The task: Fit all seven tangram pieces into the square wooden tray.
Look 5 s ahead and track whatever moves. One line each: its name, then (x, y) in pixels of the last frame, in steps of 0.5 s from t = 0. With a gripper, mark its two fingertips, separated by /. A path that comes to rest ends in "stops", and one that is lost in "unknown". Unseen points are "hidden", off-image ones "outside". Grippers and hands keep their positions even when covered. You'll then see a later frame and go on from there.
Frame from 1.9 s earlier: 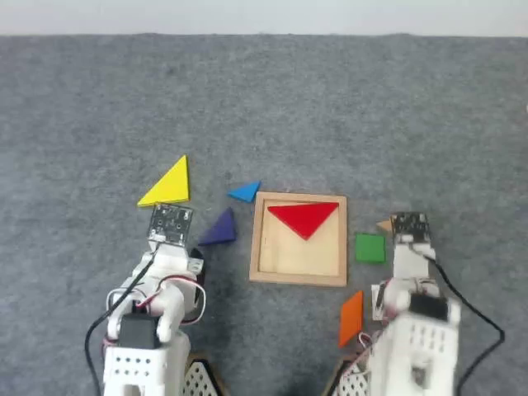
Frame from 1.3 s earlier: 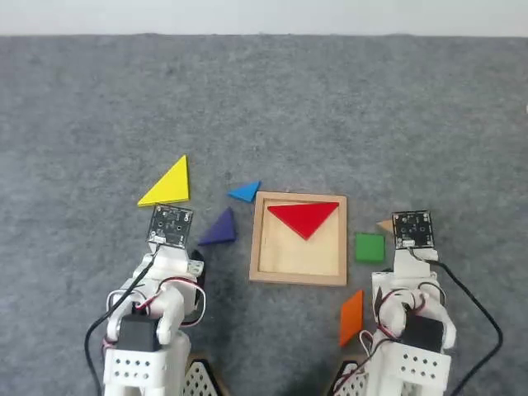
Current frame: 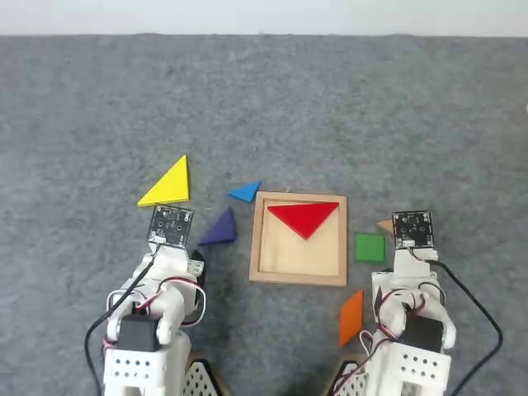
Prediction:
left gripper: (195, 249)/(186, 247) (195, 249)/(186, 247) (195, 249)/(186, 247) (195, 249)/(186, 247) (196, 240)/(186, 238) (169, 228)/(157, 228) (148, 208)/(128, 194) (174, 192)/(151, 170) (186, 196)/(159, 171) (190, 203)/(160, 175) (189, 205)/(161, 177)

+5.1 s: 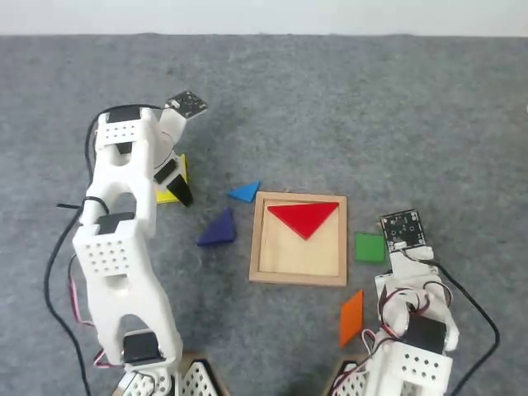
yellow large triangle: (170, 186) (168, 182) (173, 191) (189, 180) (198, 173) (197, 175) (194, 177) (191, 179) (191, 179) (191, 178) (190, 175)
left gripper: (189, 205)/(161, 177) (182, 197)/(161, 174) (181, 210)/(166, 182) (190, 207)/(179, 174) (202, 192)/(184, 166) (217, 173)/(182, 165) (221, 176)/(183, 168) (214, 178)/(178, 168) (216, 189)/(180, 168) (224, 190)/(181, 167) (220, 187)/(181, 165)

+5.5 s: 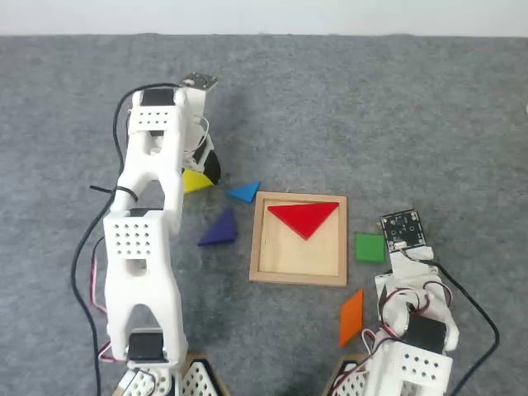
yellow large triangle: (188, 172) (189, 172) (192, 175) (187, 153) (156, 132) (148, 134) (147, 136) (145, 152) (142, 176) (141, 187) (140, 191)
left gripper: (216, 183)/(181, 163) (218, 179)/(181, 160) (216, 185)/(185, 165) (200, 170)/(181, 153) (172, 132)/(156, 125) (162, 110)/(142, 108) (172, 127)/(140, 127) (165, 140)/(139, 140) (156, 165)/(134, 156) (139, 172)/(122, 160) (156, 189)/(128, 169)

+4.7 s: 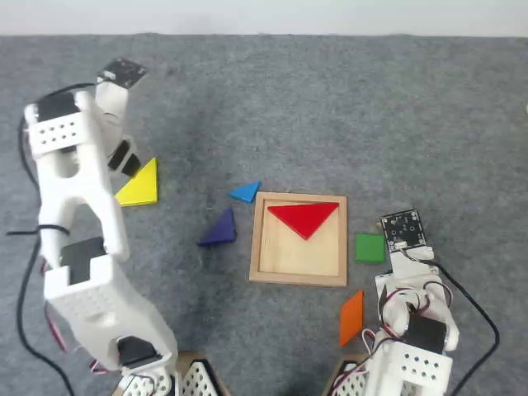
yellow large triangle: (140, 191) (140, 191) (140, 191) (141, 189) (146, 188) (155, 194) (189, 212) (218, 228) (230, 233) (228, 231) (223, 227)
purple medium triangle: (221, 230) (221, 230) (221, 230) (221, 230) (221, 230) (222, 231) (228, 233) (231, 235) hidden hidden (238, 234)
left gripper: (133, 175)/(117, 161) (171, 198)/(134, 174) (160, 208)/(129, 178) (160, 205)/(132, 178) (153, 198)/(136, 179) (153, 199)/(144, 186) (188, 226)/(182, 214) (214, 245)/(210, 234) (223, 254)/(217, 241) (229, 257)/(219, 239) (235, 252)/(224, 229)

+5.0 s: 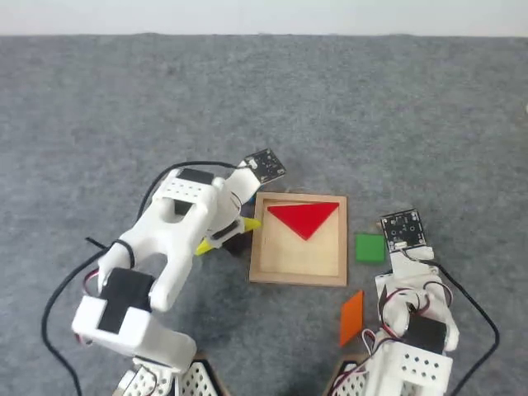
yellow large triangle: (223, 227) (205, 210) (212, 204) (253, 212) (284, 219) (291, 233) (285, 237) (276, 236) (268, 236) (257, 234) (251, 236)
purple medium triangle: (238, 234) (241, 223) (243, 217) hidden hidden hidden hidden hidden hidden (238, 216) (231, 215)
left gripper: (235, 252)/(224, 229) (214, 227)/(206, 213) (217, 219)/(211, 209) (258, 230)/(251, 220) (295, 227)/(284, 219) (303, 239)/(292, 232) (296, 239)/(284, 233) (285, 232)/(274, 227) (278, 227)/(266, 223) (265, 222)/(254, 219) (260, 224)/(249, 219)

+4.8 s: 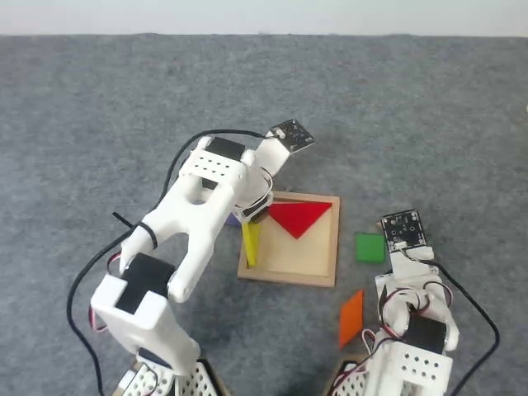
yellow large triangle: (250, 233) (251, 241) (250, 247) (242, 248) (234, 247) (233, 247) (233, 247) (236, 252) (233, 264) (233, 264) (239, 256)
red large triangle: (297, 216) (291, 218) (289, 222) (289, 223) (289, 223) (289, 223) (289, 223) (290, 223) (294, 224) stops
left gripper: (259, 220)/(248, 217) (262, 229)/(251, 223) (262, 235)/(250, 228) (250, 237)/(239, 228) (234, 240)/(226, 227) (198, 238)/(191, 228) (188, 236)/(181, 229) (209, 238)/(200, 230) (214, 242)/(206, 234) (200, 272)/(193, 262) (210, 268)/(201, 257)

